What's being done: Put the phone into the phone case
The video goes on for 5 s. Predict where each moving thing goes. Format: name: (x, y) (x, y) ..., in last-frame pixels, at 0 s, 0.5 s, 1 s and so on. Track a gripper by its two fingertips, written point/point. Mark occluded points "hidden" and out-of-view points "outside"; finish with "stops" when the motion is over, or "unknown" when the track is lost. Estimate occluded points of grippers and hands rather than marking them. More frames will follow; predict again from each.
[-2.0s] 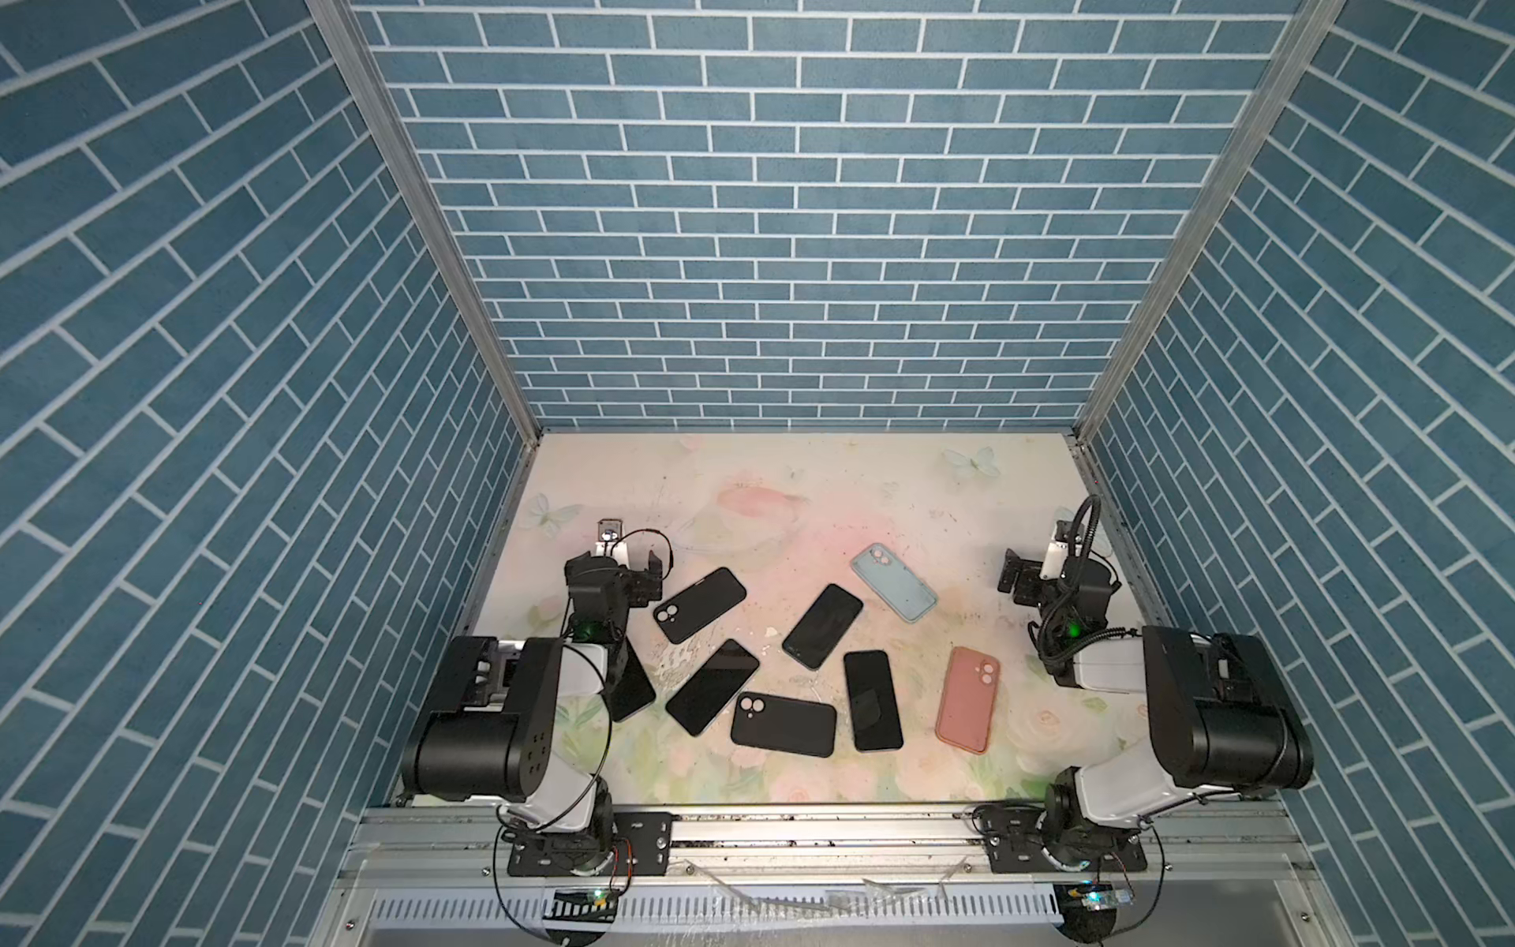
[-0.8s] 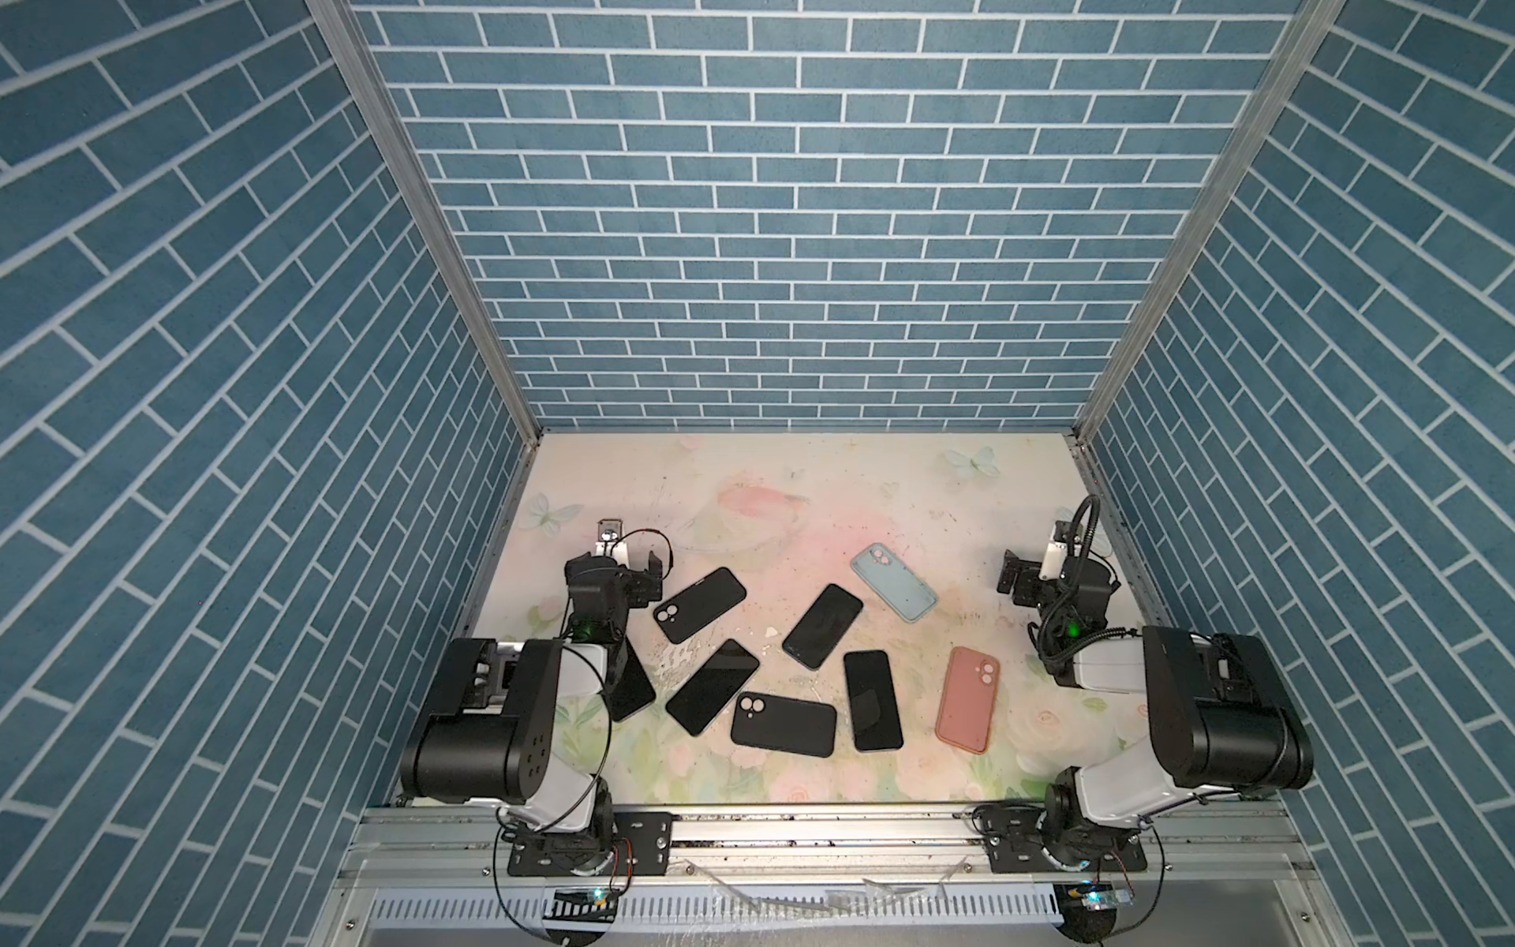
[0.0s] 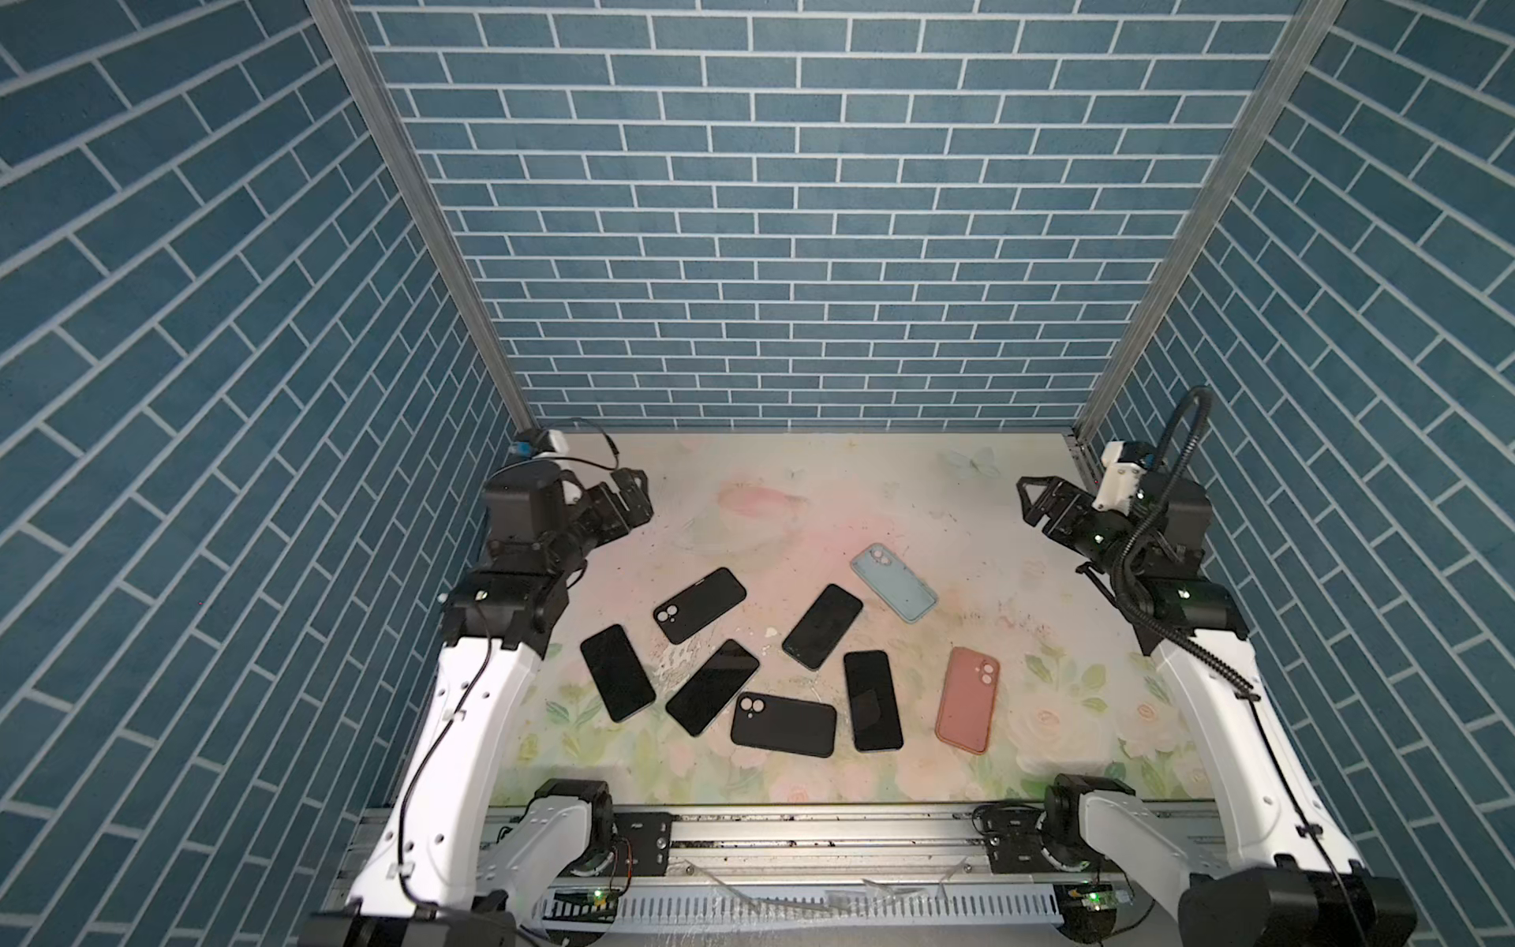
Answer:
robot's left gripper: (587, 501)/(646, 476) (739, 645)/(796, 633) (768, 670)/(816, 641) (775, 663)/(819, 629) (775, 665)/(817, 631) (788, 654)/(827, 620) (792, 647)/(828, 614) (787, 641)/(822, 611) (781, 632)/(817, 605) (781, 631)/(817, 605) (764, 619)/(806, 598)
robot's right gripper: (1020, 482)/(1061, 504) (923, 563)/(967, 567) (867, 576)/(904, 575) (844, 594)/(880, 591) (836, 597)/(871, 595) (834, 602)/(869, 601) (832, 602)/(864, 601) (842, 619)/(868, 618) (837, 606)/(857, 606) (834, 594)/(840, 594) (843, 587)/(846, 588)

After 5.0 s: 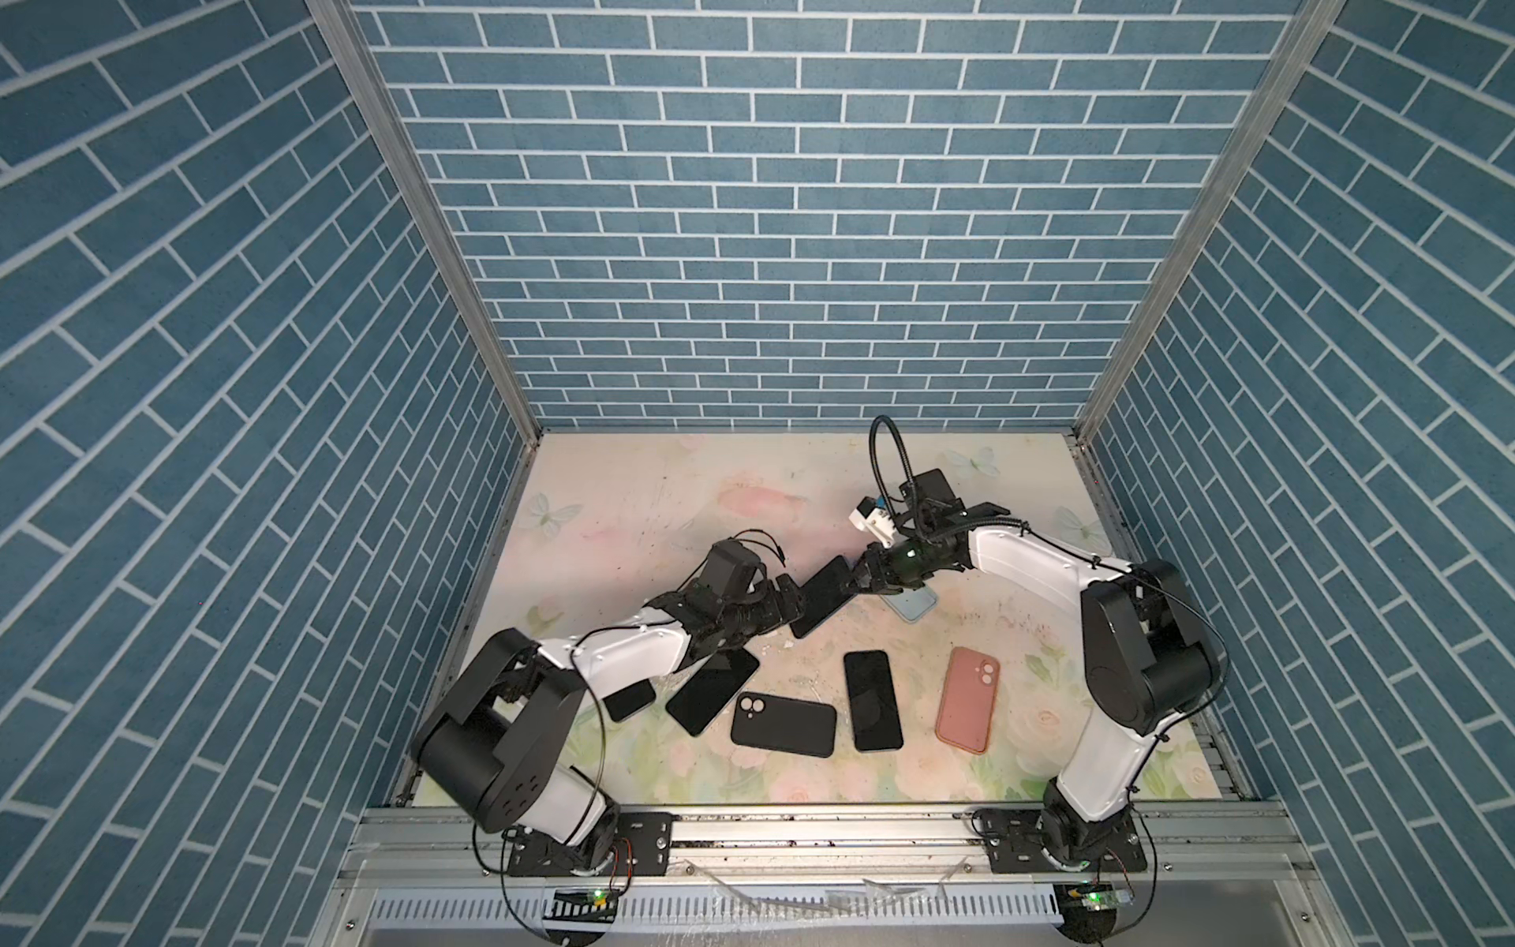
black smartphone: (819, 597) (885, 531) (975, 536) (1011, 556) (1013, 564) (1017, 572) (1015, 575) (995, 573) (983, 568) (942, 553) (885, 543)
light blue phone case: (895, 580) (895, 580) (895, 580) (895, 580) (895, 580) (874, 571) (839, 542) (821, 563) stops
robot's left gripper: (764, 619)/(806, 598) (745, 553)/(796, 544) (814, 583)/(864, 577) (847, 596)/(888, 589) (855, 582)/(876, 578) (850, 562)/(852, 562) (835, 509)/(836, 510) (839, 537)/(839, 539) (836, 525)/(841, 553) (697, 413)/(756, 427) (723, 559)/(765, 536)
robot's right gripper: (843, 587)/(846, 588) (905, 531)/(909, 532) (988, 541)/(993, 543) (1019, 561)/(1024, 562) (1022, 568)/(1028, 570) (1025, 576)/(1031, 578) (1030, 580)/(1035, 582) (1008, 577)/(1013, 579) (1002, 571)/(1007, 573) (951, 543)/(955, 544) (876, 532)/(879, 533)

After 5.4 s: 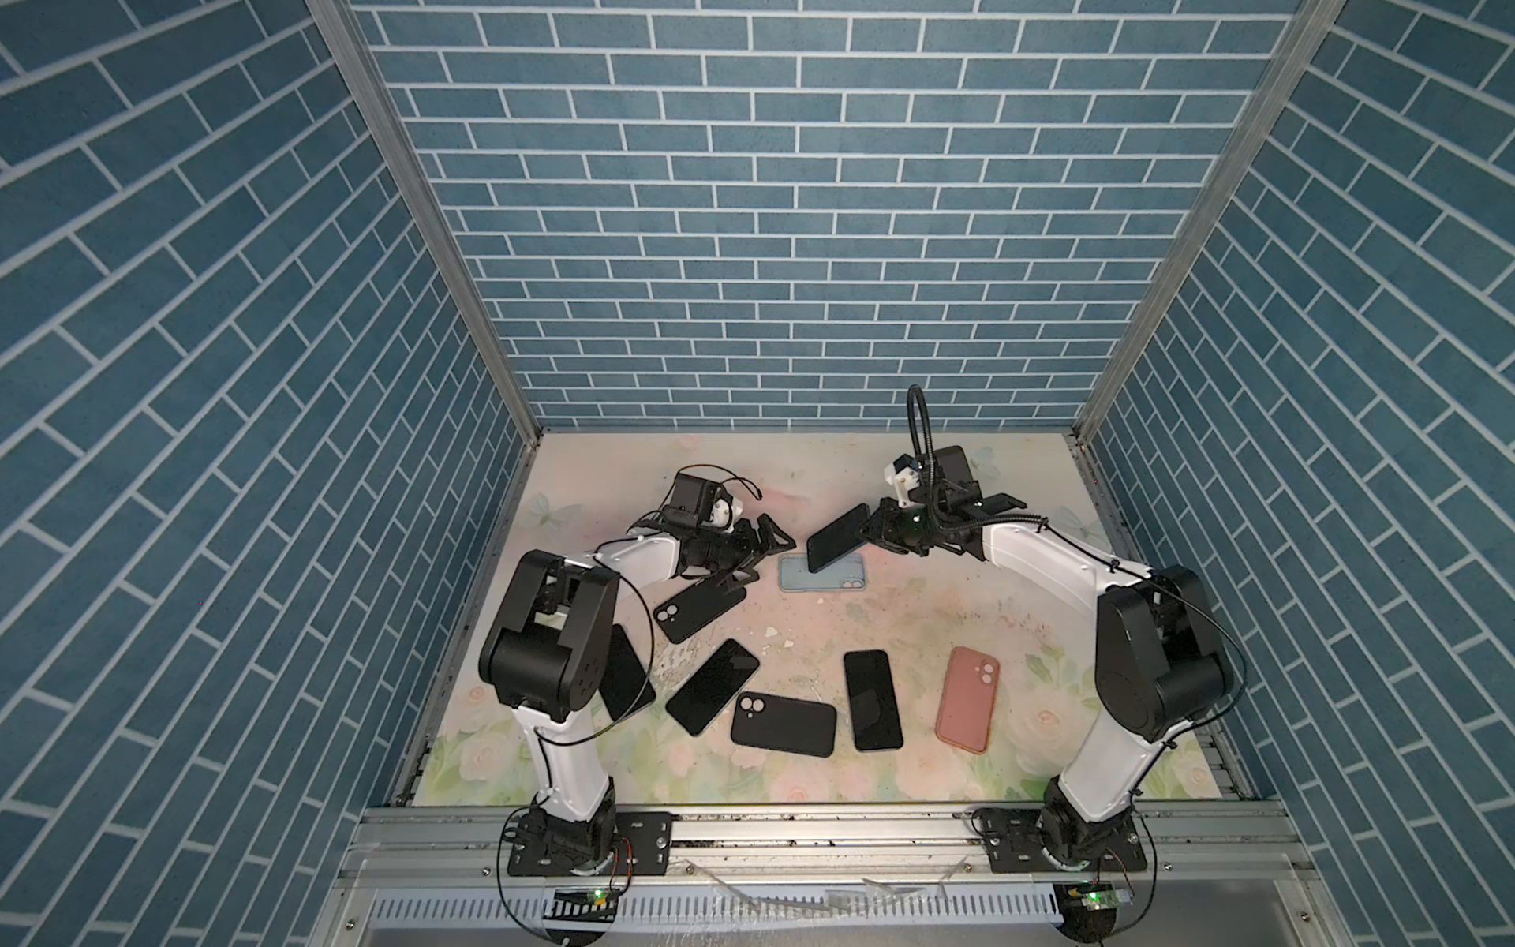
black smartphone: (840, 535) (831, 545) (829, 555) (821, 563) (821, 566) (821, 566) (833, 572) (845, 579) stops
light blue phone case: (821, 571) (821, 571) (823, 572) (824, 573) (821, 575) (821, 575) (833, 580) (845, 584) stops
robot's right gripper: (856, 533)/(860, 534) (848, 544)/(852, 545) (847, 559)/(850, 560) (842, 567)/(845, 569) (840, 574)/(843, 576) (842, 579)/(845, 580) (842, 586)/(851, 591) (856, 589)/(878, 594) (870, 590)/(903, 594) (869, 568)/(909, 573) (878, 565)/(913, 577)

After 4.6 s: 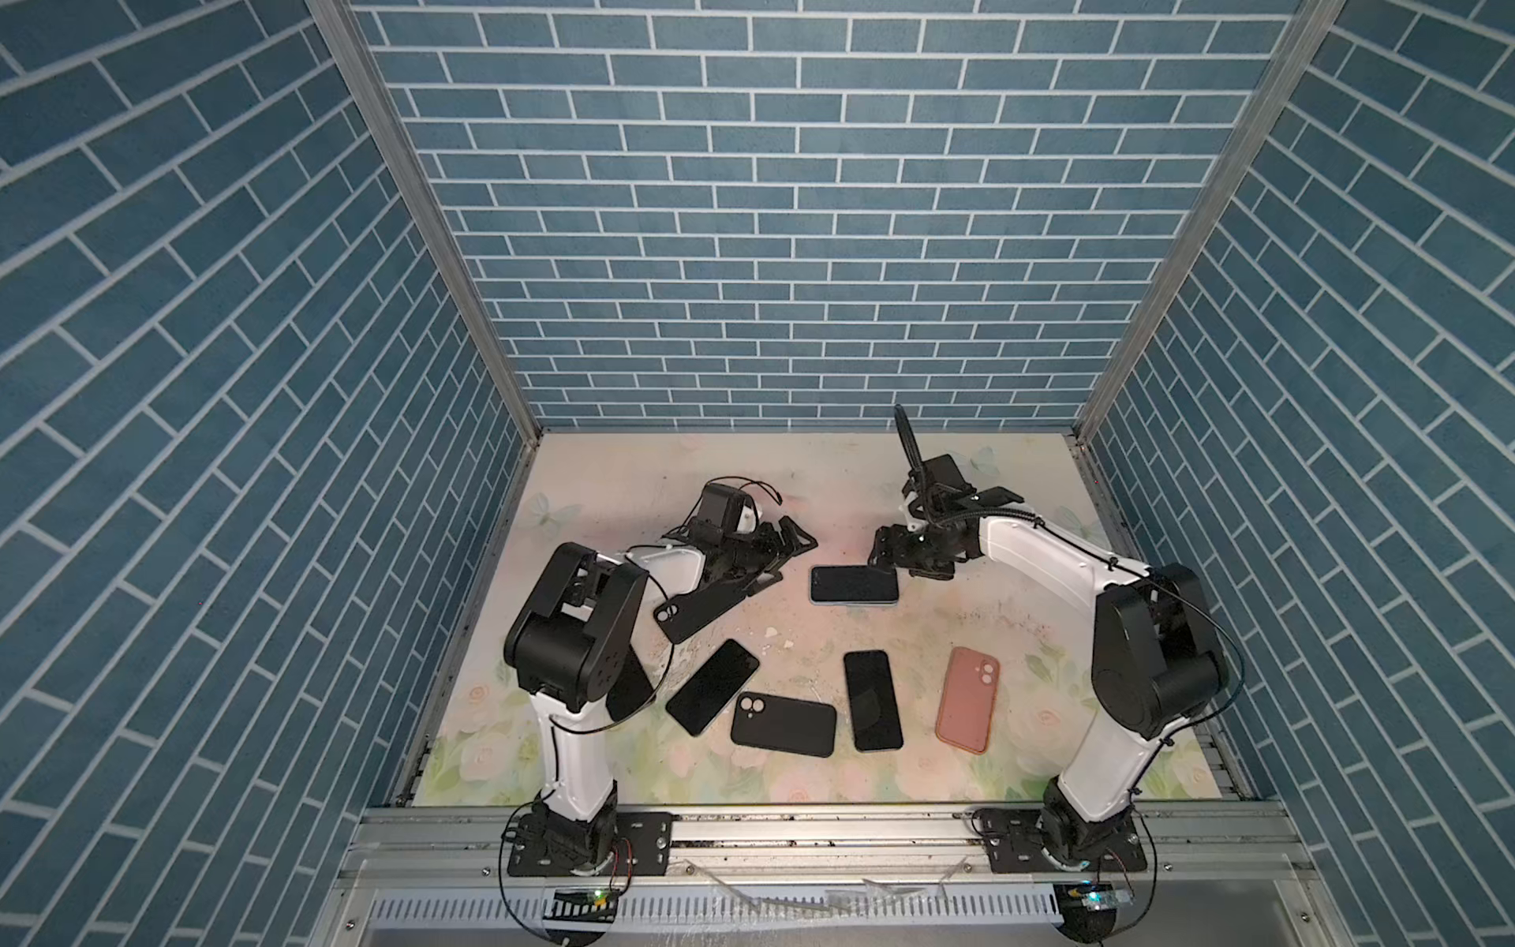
robot's right gripper: (872, 564)/(911, 570) (876, 565)/(910, 577) (883, 580)/(897, 585) (883, 587)/(892, 590) (879, 583)/(903, 592) (872, 582)/(895, 591) (866, 576)/(887, 586) (866, 573)/(879, 583) (867, 563)/(872, 567) stops

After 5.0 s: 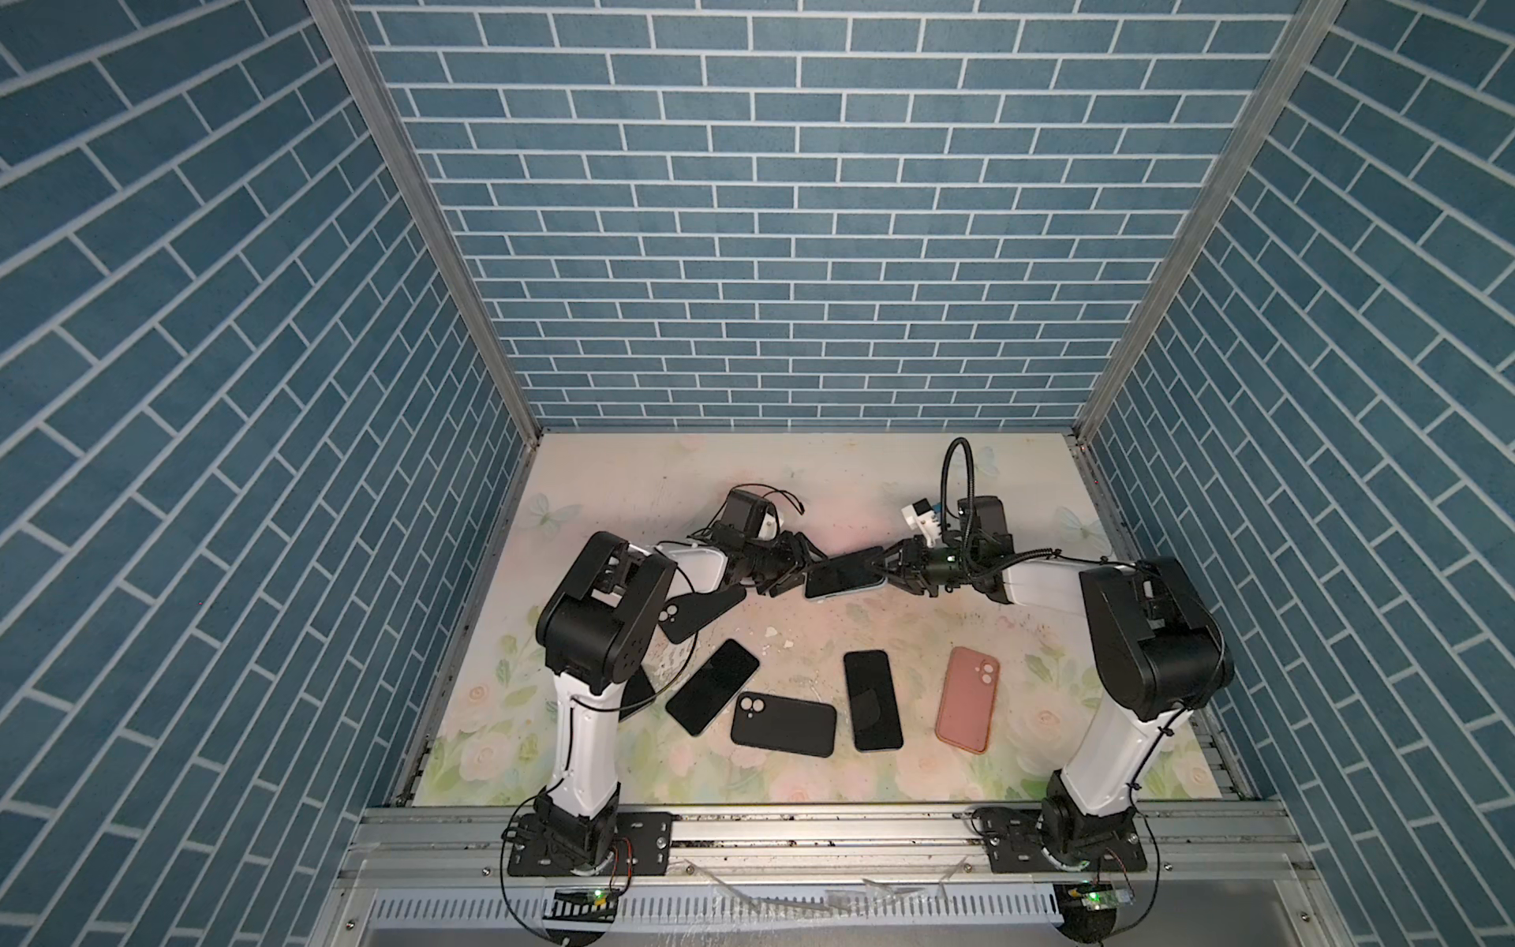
black smartphone: (845, 571) (845, 575) (849, 579) (852, 576) (854, 571) (861, 555) (872, 533) (880, 511) (879, 488) (876, 473) (880, 469)
light blue phone case: (845, 575) (845, 578) (849, 582) (852, 579) (854, 573) (861, 557) (872, 536) (880, 514) (879, 490) (876, 476) (880, 472)
robot's left gripper: (806, 578)/(828, 560) (807, 578)/(828, 560) (807, 578)/(829, 560) (808, 578)/(828, 562) (809, 579)/(829, 562) (809, 578)/(829, 562) (805, 578)/(831, 557) (816, 525)/(838, 500) (855, 505)/(864, 491) (861, 483)/(862, 480) (864, 477)/(864, 475)
robot's right gripper: (865, 565)/(871, 572) (870, 568)/(872, 571) (872, 575)/(879, 581) (871, 567)/(878, 573) (869, 554)/(879, 563) (870, 546)/(873, 549) (879, 538)/(882, 541) (904, 482)/(907, 484) (902, 464)/(903, 467) (905, 451)/(906, 455) (907, 424)/(906, 431)

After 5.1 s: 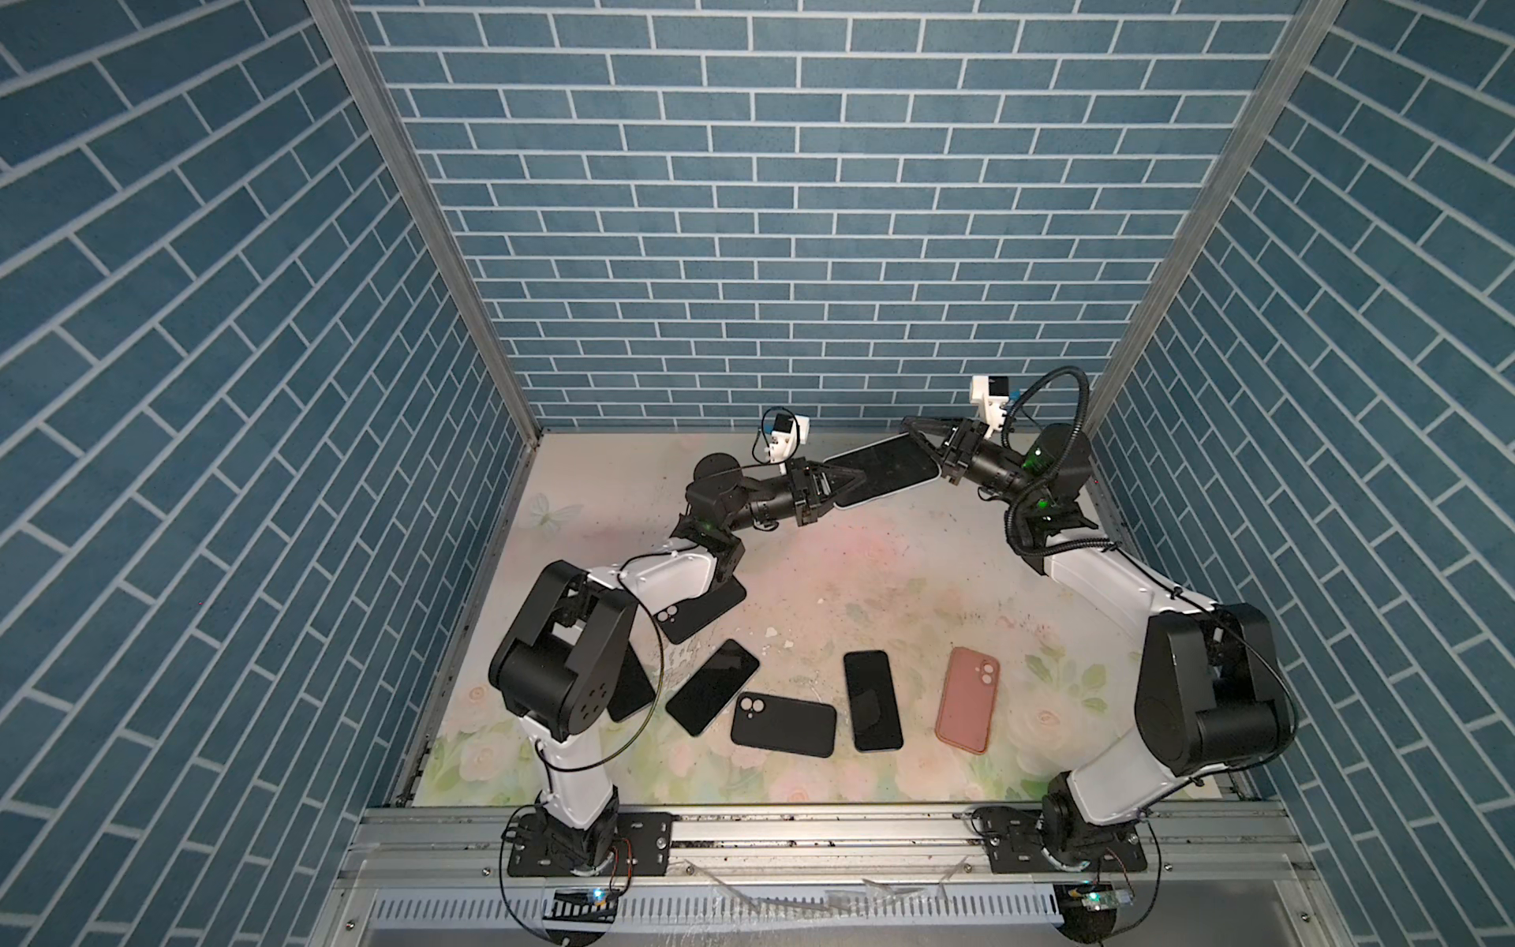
black smartphone: (881, 469) (879, 473) (881, 482) (883, 489) (884, 497) (888, 509) (866, 527) (848, 554) (834, 575) (821, 584) (821, 583)
light blue phone case: (881, 471) (879, 473) (881, 482) (883, 489) (884, 497) (888, 509) (866, 528) (848, 556) (834, 578) (821, 587) (821, 585)
robot's left gripper: (864, 478)/(864, 475) (863, 483)/(864, 480) (865, 489)/(866, 487) (867, 494)/(868, 491) (853, 495)/(870, 479) (760, 488)/(801, 473) (703, 484)/(755, 476) (703, 502)/(755, 499) (710, 527)/(760, 529) (709, 534)/(759, 535) (703, 543)/(754, 541)
robot's right gripper: (905, 420)/(905, 426) (901, 433)/(901, 435) (916, 440)/(917, 449) (917, 458)/(917, 460) (923, 463)/(923, 464) (932, 474)/(933, 475) (882, 511)/(884, 513) (866, 513)/(868, 514) (834, 545)/(836, 546) (822, 545)/(825, 547) (815, 536)/(824, 537)

